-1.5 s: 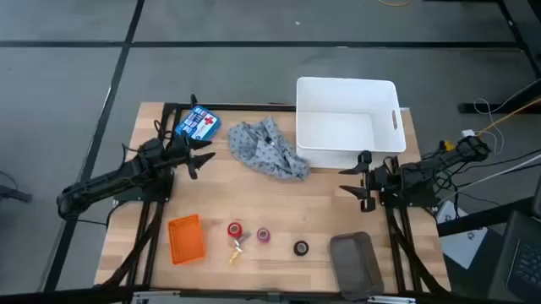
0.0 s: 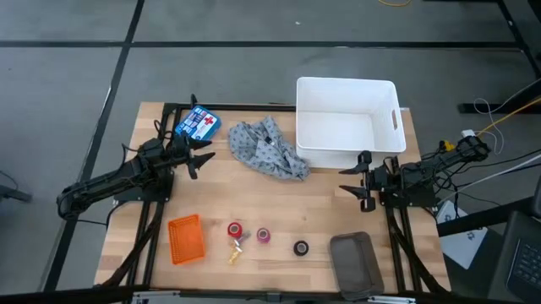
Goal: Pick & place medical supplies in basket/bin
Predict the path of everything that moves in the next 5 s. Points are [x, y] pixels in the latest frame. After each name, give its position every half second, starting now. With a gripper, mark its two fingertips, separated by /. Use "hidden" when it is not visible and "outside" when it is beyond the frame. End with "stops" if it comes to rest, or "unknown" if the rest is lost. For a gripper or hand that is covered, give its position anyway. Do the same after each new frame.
robot's left gripper: [212, 143]/[216, 153] [212, 143]/[216, 153] [210, 137]/[214, 147] [206, 130]/[212, 140] [200, 121]/[207, 131] [208, 132]/[213, 141] [222, 151]/[223, 162] [247, 174]/[246, 187] [242, 215]/[236, 227] [236, 233]/[229, 244] [235, 238]/[228, 250]
robot's right gripper: [339, 186]/[339, 174] [339, 186]/[339, 174] [340, 186]/[339, 173] [340, 182]/[340, 170] [340, 184]/[340, 171] [339, 177]/[341, 165] [339, 172]/[342, 160] stops

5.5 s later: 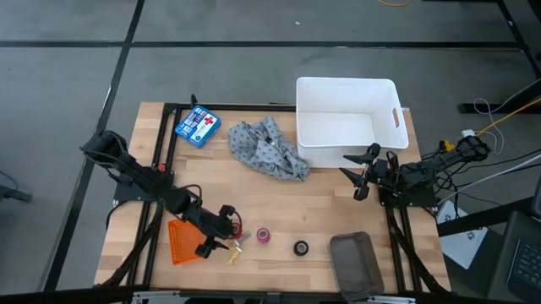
small beige bottle: [232, 244] [232, 244] [232, 245] [227, 244] [201, 225] [191, 230] hidden hidden [191, 224] stops
robot's left gripper: [235, 239]/[229, 250] [236, 244]/[230, 254] [234, 246]/[231, 252] [230, 245]/[228, 249] [205, 225]/[203, 229] [195, 226]/[194, 230] [201, 220]/[200, 227] [212, 221]/[209, 230] [239, 209]/[238, 218] [247, 210]/[247, 220] [239, 218]/[239, 228]

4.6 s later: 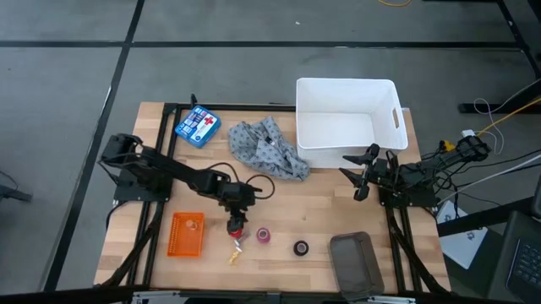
red tape roll: [235, 230] [228, 234] [222, 237] stops
robot's left gripper: [247, 213]/[247, 223] [234, 220]/[233, 230] [243, 212]/[243, 222] [245, 213]/[248, 222] [247, 221]/[252, 231] [250, 224]/[255, 234] [245, 227]/[250, 236] [243, 229]/[248, 238] [243, 230]/[247, 237] [244, 228]/[246, 233] [244, 220]/[246, 225]

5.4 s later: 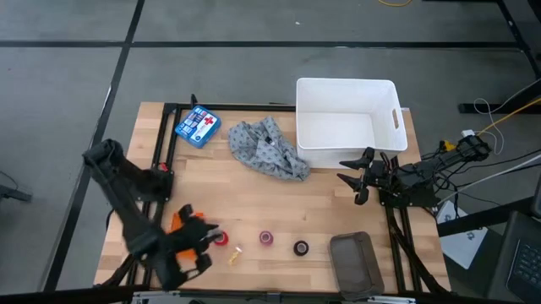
small grey bottle with silver cap: [215, 232] [206, 235] [198, 238] [191, 241] hidden [191, 241] [191, 241] hidden hidden hidden hidden
robot's left gripper: [219, 228]/[221, 233] [205, 235]/[207, 239] [200, 234]/[203, 238] [197, 229]/[203, 236] [224, 222]/[230, 232] [244, 236]/[247, 247] [235, 246]/[239, 256] [229, 253]/[234, 262] [229, 257]/[235, 265] [226, 258]/[231, 266] [226, 258]/[227, 261]

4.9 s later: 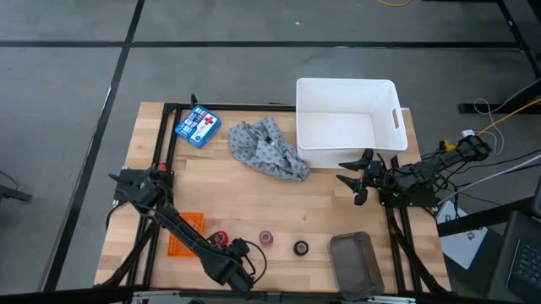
robot's left gripper: [226, 258]/[227, 261] [220, 257]/[221, 260] [203, 256]/[204, 260] [173, 244]/[175, 248] [143, 236]/[145, 239] [160, 233]/[162, 236] [172, 235]/[174, 238] [169, 235]/[171, 238] [162, 233]/[164, 236] [162, 230]/[165, 236] [161, 227]/[166, 237]

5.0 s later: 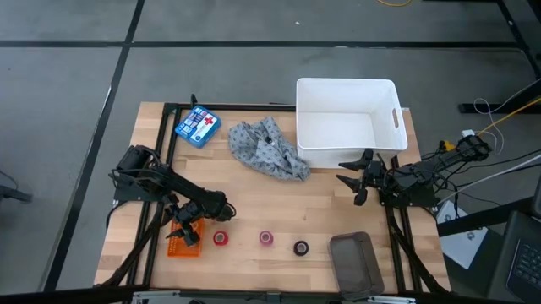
robot's left gripper: [161, 227]/[166, 237] [165, 223]/[169, 232] [222, 170]/[227, 181] [249, 207]/[251, 217] [248, 211]/[250, 222] [250, 203]/[252, 213] [247, 188]/[249, 198] [238, 181]/[241, 191] [235, 187]/[239, 197] stops
robot's right gripper: [336, 175]/[339, 165] [336, 175]/[339, 165] [336, 175]/[339, 165] [336, 175]/[338, 165] [336, 175]/[338, 165] [340, 193]/[336, 182] [305, 217]/[304, 205] [305, 247]/[304, 236] [299, 248]/[300, 237] [300, 247]/[301, 236] [300, 238]/[300, 238]

